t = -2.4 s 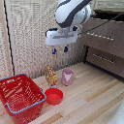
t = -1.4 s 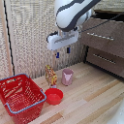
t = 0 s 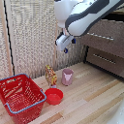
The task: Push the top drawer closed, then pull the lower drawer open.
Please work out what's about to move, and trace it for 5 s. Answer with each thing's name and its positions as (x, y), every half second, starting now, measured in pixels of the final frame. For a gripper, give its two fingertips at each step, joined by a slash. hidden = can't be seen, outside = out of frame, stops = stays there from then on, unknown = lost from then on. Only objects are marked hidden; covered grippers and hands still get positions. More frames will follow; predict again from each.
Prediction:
brown fabric drawer with metal handle: (102, 36) (102, 36) (102, 36) (102, 36) (102, 36) (102, 36) (102, 36) (102, 36) (104, 35) (107, 34) (110, 32)
gripper: (73, 43)/(67, 51) (76, 43)/(71, 52) (77, 42)/(73, 52) (80, 38)/(76, 49) (85, 31)/(82, 43) (92, 31)/(88, 43) (99, 31)/(96, 43) (102, 33)/(98, 45) (102, 34)/(100, 42) (106, 33)/(105, 35) (113, 31)/(113, 33)

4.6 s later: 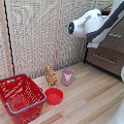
brown fabric drawer with metal handle: (108, 34) (110, 32) (112, 31) stops
gripper: (108, 32)/(107, 34) (115, 31)/(114, 32) (115, 30)/(113, 32) (111, 28)/(106, 38) (109, 37)/(103, 47) (108, 47)/(103, 56) (111, 51)/(107, 60) (111, 53)/(107, 62) (106, 54)/(102, 63) (105, 56)/(103, 60) (104, 57)/(103, 59)

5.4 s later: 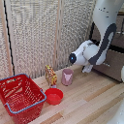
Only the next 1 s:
brown fabric drawer with metal handle: (104, 61) (102, 63) (102, 63)
gripper: (99, 59)/(98, 61) (94, 62)/(93, 63) (92, 58)/(89, 64)

